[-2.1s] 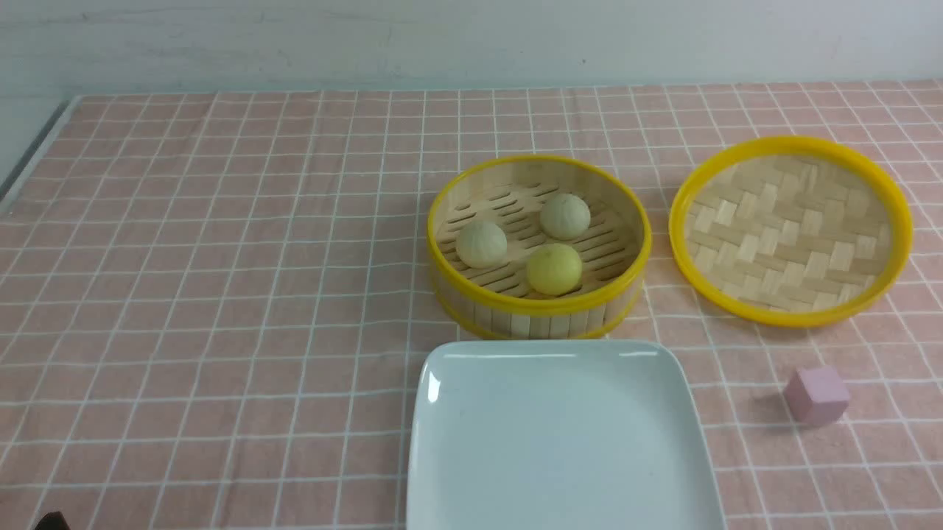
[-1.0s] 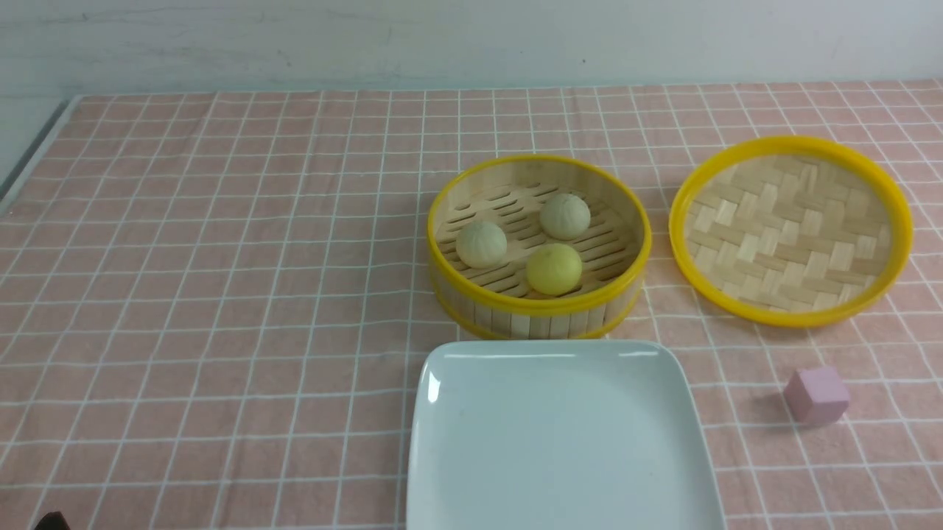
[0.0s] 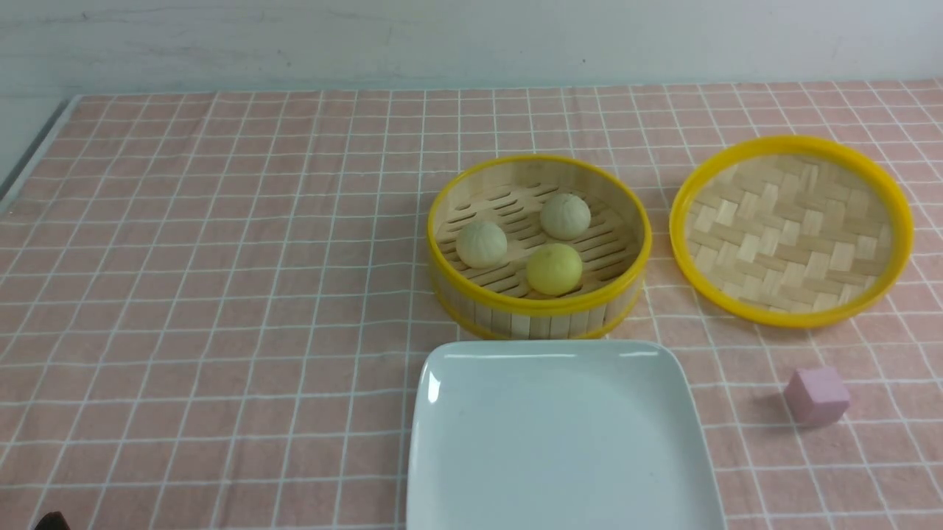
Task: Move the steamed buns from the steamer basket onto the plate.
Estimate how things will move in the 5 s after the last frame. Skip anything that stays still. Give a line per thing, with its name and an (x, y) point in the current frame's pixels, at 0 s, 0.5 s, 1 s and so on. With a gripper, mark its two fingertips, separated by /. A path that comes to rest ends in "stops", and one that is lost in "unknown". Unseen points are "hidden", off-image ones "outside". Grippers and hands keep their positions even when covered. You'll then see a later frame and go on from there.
yellow steamed bun: (554, 269) (554, 269) (554, 269) (554, 269) (554, 269) (554, 269) (554, 269) (554, 269) (555, 269) (553, 243) (569, 198)
robot's left gripper: outside outside outside outside/(63, 518) (21, 478)/(56, 445) (86, 398)/(152, 408) (174, 234)/(234, 258) (233, 243)/(281, 259) stops
robot's right gripper: outside outside outside outside outside outside (813, 194)/(839, 170) (610, 214)/(626, 189) (548, 268)/(563, 247) (558, 262)/(559, 261) (580, 119)/(580, 118)

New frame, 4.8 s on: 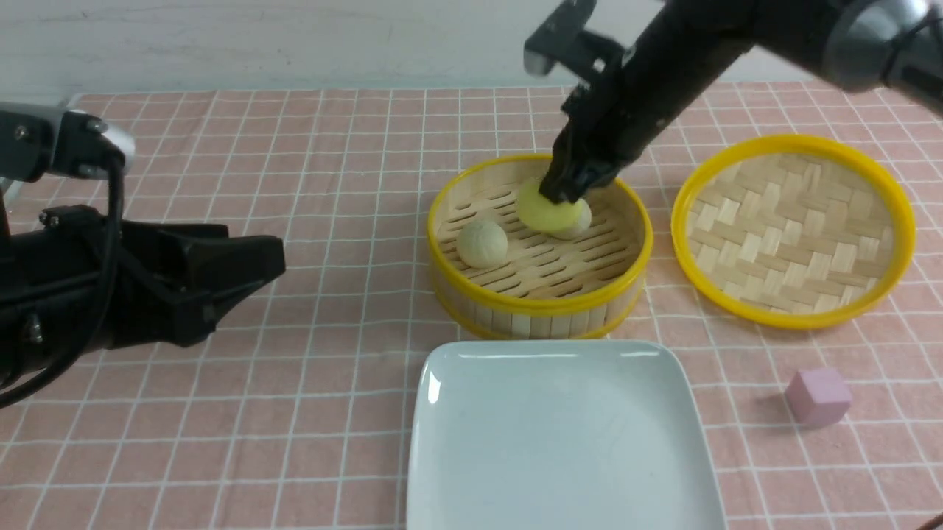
yellow steamed bun: (548, 205) (601, 187) (617, 277) (633, 367) (642, 404) stops
white steamed bun: (564, 216) (564, 216) (564, 216) (564, 216) (564, 216) (564, 216) (564, 217) (564, 219) (572, 213) (613, 181) (627, 248)
robot's left gripper: (229, 241)/(278, 254) (227, 237)/(276, 253) (226, 236)/(275, 252) (225, 235)/(274, 252) (224, 235)/(274, 251) (224, 235)/(274, 251) (224, 234)/(274, 251) (222, 233)/(272, 249) (221, 233)/(271, 249) (217, 230)/(267, 246) (214, 228)/(265, 244)
robot's right gripper: (550, 202)/(551, 201) (605, 168)/(605, 168) (654, 396)/(655, 396) (630, 374)/(633, 369) (590, 298)/(623, 257) (566, 161)/(602, 135) (540, 223)/(568, 200) (562, 210)/(588, 188) (570, 213)/(573, 211) (624, 67)/(626, 65) (625, 212)/(627, 211)

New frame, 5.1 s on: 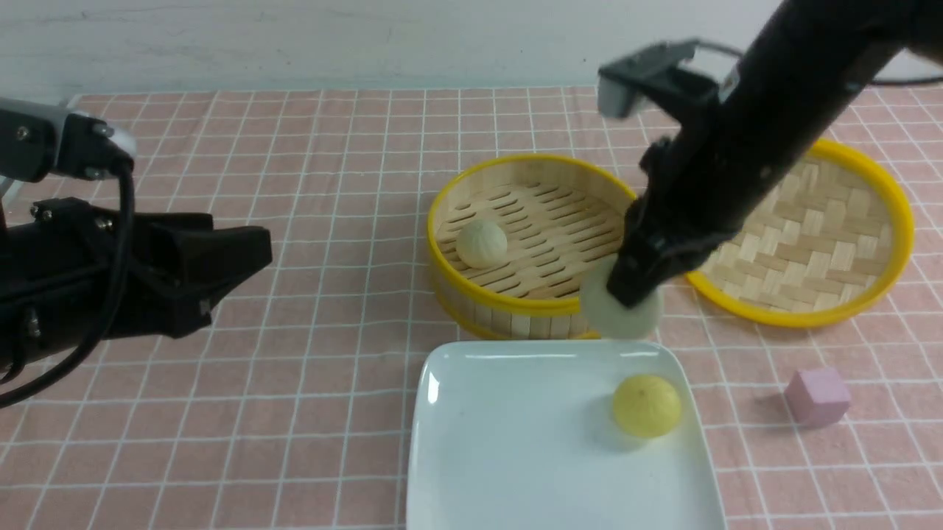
white steamed bun: (620, 300) (558, 393) (553, 397) stops
white steamed bun: (480, 243) (480, 243) (480, 243) (480, 243) (480, 243) (480, 243) (480, 243) (482, 244) (485, 247) (480, 237) (466, 195)
robot's left gripper: (214, 228)/(265, 244) (214, 228)/(265, 244) (214, 228)/(265, 244) (215, 229)/(266, 244) (248, 216)/(293, 231) (341, 192)/(377, 210) (449, 196)/(484, 213) (459, 223)/(492, 239) (479, 223)/(491, 229) (491, 230)/(492, 230) (476, 139)/(477, 140)
robot's right gripper: (620, 287)/(622, 285) (559, 388)/(559, 387) (550, 395)/(551, 393) (537, 380)/(566, 340) (596, 167)/(627, 109) (760, 171)/(796, 97) (814, 257)/(845, 185) (824, 280)/(852, 207) (822, 282)/(848, 209) stops

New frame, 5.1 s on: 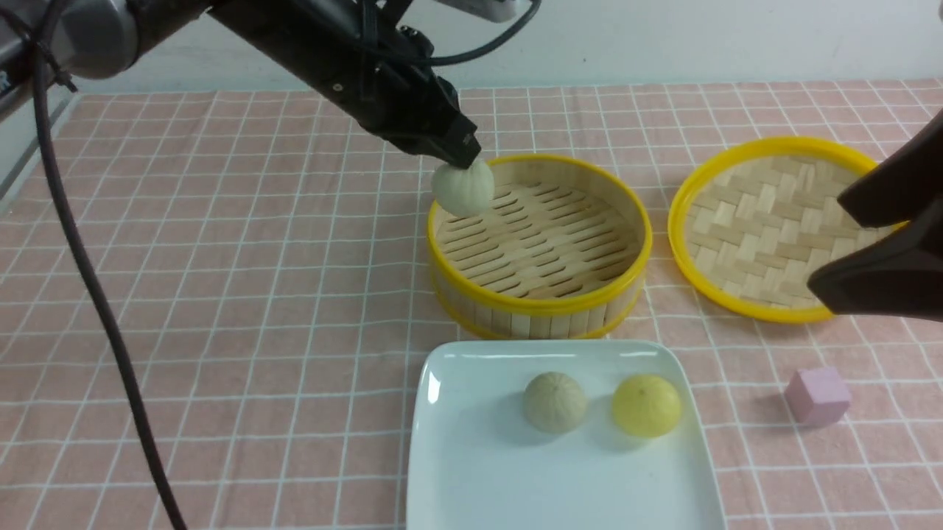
white steamed bun: (463, 185) (502, 333) (487, 419) (489, 414) (483, 421) stops
robot's left gripper: (471, 153)/(472, 153) (505, 286)/(505, 287) (500, 389)/(501, 390) (502, 389)/(503, 390) (471, 389)/(494, 411) (461, 321)/(517, 361) (390, 92)/(451, 124) (383, 27)/(449, 60) (389, 17)/(456, 50) (393, 17)/(460, 48) (398, 5)/(464, 35)
robot's right gripper: (823, 289)/(848, 216) (823, 289)/(848, 216) (818, 294)/(842, 221) (818, 297)/(842, 224) (823, 306)/(845, 232) (811, 279)/(838, 207) outside outside outside outside outside

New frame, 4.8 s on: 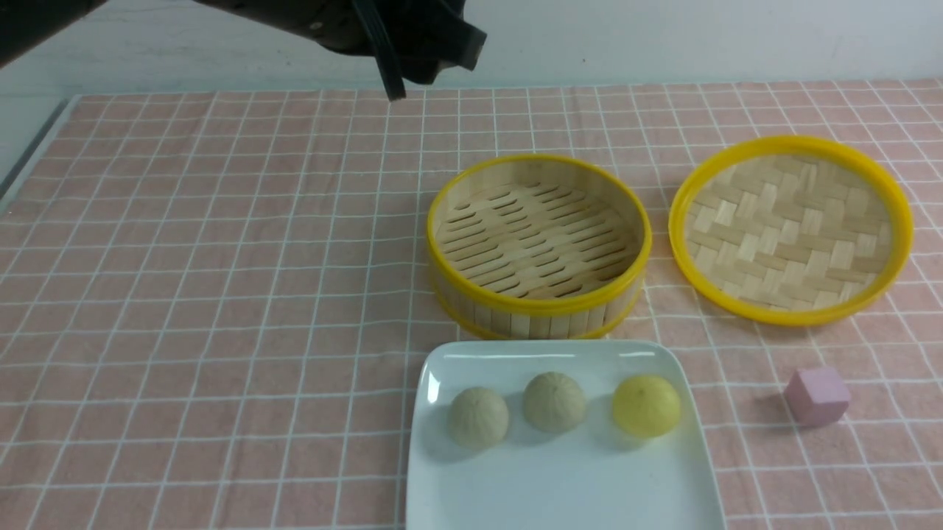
robot's left gripper: (395, 13)/(462, 44) outside/(468, 25) outside/(497, 13) outside/(484, 12) (135, 63)/(214, 76) outside outside outside outside outside outside

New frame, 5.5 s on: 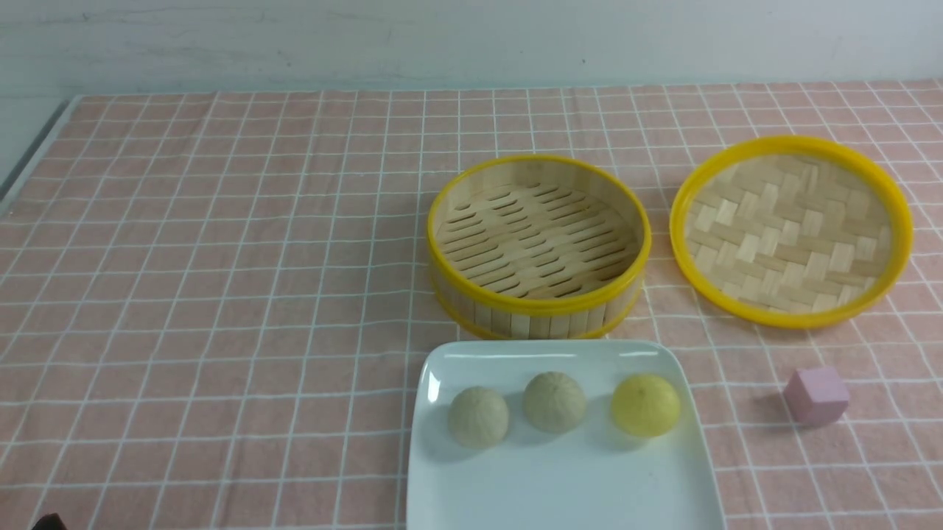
robot's right gripper: outside outside outside outside outside (940, 528)/outside outside outside stops

